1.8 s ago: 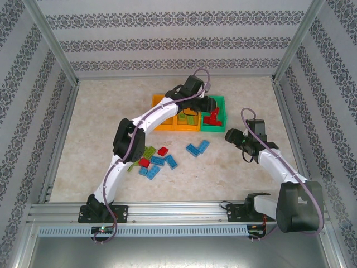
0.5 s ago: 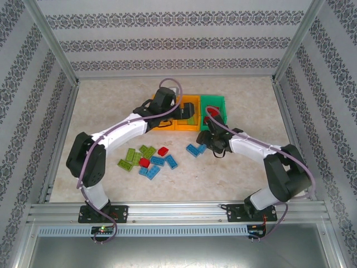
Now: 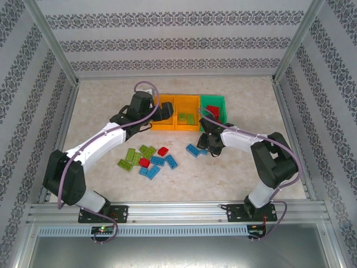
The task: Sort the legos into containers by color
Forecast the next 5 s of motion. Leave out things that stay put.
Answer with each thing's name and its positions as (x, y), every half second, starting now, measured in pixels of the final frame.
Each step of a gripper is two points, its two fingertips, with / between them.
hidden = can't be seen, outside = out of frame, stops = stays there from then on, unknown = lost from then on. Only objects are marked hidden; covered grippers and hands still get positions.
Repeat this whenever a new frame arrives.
long blue lego brick: (204, 149) (203, 146) (177, 117) (166, 112) stops
robot's left gripper: (151, 110)/(169, 108) (132, 118)/(150, 114) (124, 131)/(143, 125) (123, 140)/(142, 136) (119, 151)/(138, 147) (114, 169)/(131, 159) (116, 173)/(130, 162) (118, 171)/(129, 162) (121, 168)/(127, 163) (121, 158)/(125, 155) (154, 118)/(159, 116)
robot's right gripper: (202, 146)/(211, 150) (201, 143)/(206, 144) (175, 114)/(180, 115) (164, 109)/(170, 111) (161, 109)/(171, 112) (162, 111)/(173, 113) (166, 111)/(176, 114) (167, 111)/(176, 114) (168, 111)/(178, 114) (179, 108)/(189, 112) (195, 126)/(205, 129)

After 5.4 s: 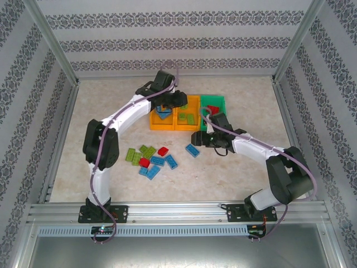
long green lego brick: (181, 104) (188, 112) (191, 116) stops
long blue lego brick: (192, 150) (192, 150) (190, 148) (186, 145) (178, 132) (168, 112) (164, 114) (160, 116) (156, 118) stops
robot's left gripper: (181, 103)/(185, 102) (184, 107)/(191, 105) (175, 106)/(189, 103) (146, 117)/(162, 111) (133, 133)/(150, 126) (130, 139)/(148, 133) (129, 144)/(147, 138) (122, 149)/(140, 141) (121, 151)/(139, 143) (121, 151)/(139, 143) (121, 155)/(139, 146)
robot's right gripper: (193, 140)/(204, 141) (188, 152)/(200, 149) (189, 151)/(197, 148) (189, 150)/(194, 148) (168, 125)/(172, 125) (165, 110)/(171, 112) (163, 113)/(174, 115) (158, 147)/(168, 142) (161, 156)/(170, 149) (164, 151)/(173, 146) (161, 152)/(172, 147)

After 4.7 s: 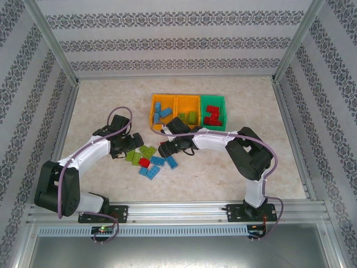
square red lego brick: (165, 146) hidden hidden hidden hidden hidden hidden hidden hidden (215, 108) (215, 108)
robot's left gripper: (121, 152)/(139, 144) (121, 155)/(139, 147) (120, 156)/(138, 148) (120, 155)/(138, 147) (127, 157)/(145, 152) (134, 158)/(151, 158) (136, 160)/(151, 162) (136, 162)/(148, 164) (138, 160)/(148, 163) (140, 159)/(148, 160) (148, 154)/(156, 156)
robot's right gripper: (162, 152)/(173, 147) (158, 147)/(169, 144) (163, 150)/(171, 147) (170, 147)/(176, 145) (206, 116)/(211, 117) (210, 108)/(219, 110) (209, 111)/(221, 114) (208, 110)/(221, 113) (210, 110)/(223, 114) (213, 112)/(226, 116) (218, 113)/(231, 117)

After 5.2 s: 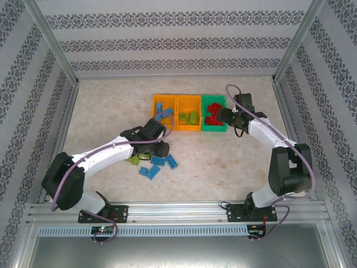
square red lego brick: hidden (186, 147) (190, 148) (194, 148) hidden hidden hidden hidden (211, 113) hidden hidden
robot's left gripper: (159, 149)/(166, 151) (175, 146)/(182, 148) (188, 143)/(196, 146) (181, 142)/(195, 146) (135, 145)/(155, 144) (127, 149)/(147, 146) (127, 149)/(147, 146) (128, 151)/(148, 149) (130, 152)/(149, 150) (127, 151)/(147, 148) (126, 150)/(146, 148)
robot's right gripper: (220, 116)/(233, 121) (223, 120)/(237, 125) (221, 134)/(234, 138) (208, 144)/(221, 144) (188, 146)/(200, 139) (189, 153)/(197, 145) (193, 145)/(198, 142) (210, 110)/(215, 110) (207, 107)/(217, 109) (192, 124)/(206, 122) (171, 165)/(184, 157)

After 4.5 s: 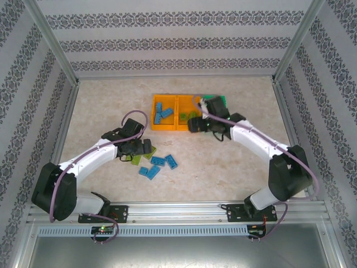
long blue lego brick: (171, 162) hidden hidden hidden hidden hidden (166, 121) stops
robot's left gripper: (127, 151)/(147, 148) (126, 150)/(146, 148) (125, 151)/(145, 148) (124, 151)/(144, 148) (125, 154)/(145, 151) (129, 150)/(148, 150) (138, 152)/(156, 156) (145, 151)/(162, 153) (148, 146)/(165, 147) (146, 153)/(163, 154) (148, 150)/(162, 152)
robot's right gripper: (191, 125)/(206, 123) (171, 165)/(184, 158) (170, 165)/(177, 160) (172, 148)/(178, 146) (167, 113)/(173, 113) (163, 111)/(172, 111) (169, 110)/(180, 111) (182, 116)/(194, 118) (189, 120)/(201, 122) (191, 122)/(203, 124) (192, 123)/(205, 126)

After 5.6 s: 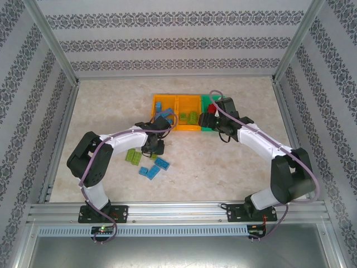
long blue lego brick: (162, 164) (163, 164) (163, 164) (163, 164) (163, 164) (162, 164) (163, 151) (164, 133) (166, 113) (163, 116) (163, 116)
long green lego brick: (155, 154) (174, 132) (187, 115) (186, 113) (186, 114) (186, 114) (186, 114) hidden hidden hidden hidden
robot's left gripper: (152, 150)/(159, 151) (172, 128)/(179, 128) (186, 110)/(193, 110) (182, 105)/(195, 105) (168, 108)/(187, 108) (140, 118)/(159, 114) (126, 129)/(145, 124) (124, 139)/(143, 135) (125, 143)/(144, 139) (134, 148)/(151, 142) (142, 138)/(160, 134)
robot's right gripper: (202, 120)/(215, 124) (209, 138)/(222, 139) (199, 154)/(212, 152) (186, 165)/(199, 159) (167, 171)/(179, 162) (164, 171)/(172, 163) (165, 164)/(169, 160) (165, 125)/(170, 124) (165, 116)/(171, 117) (162, 114)/(173, 115) (179, 113)/(191, 115)

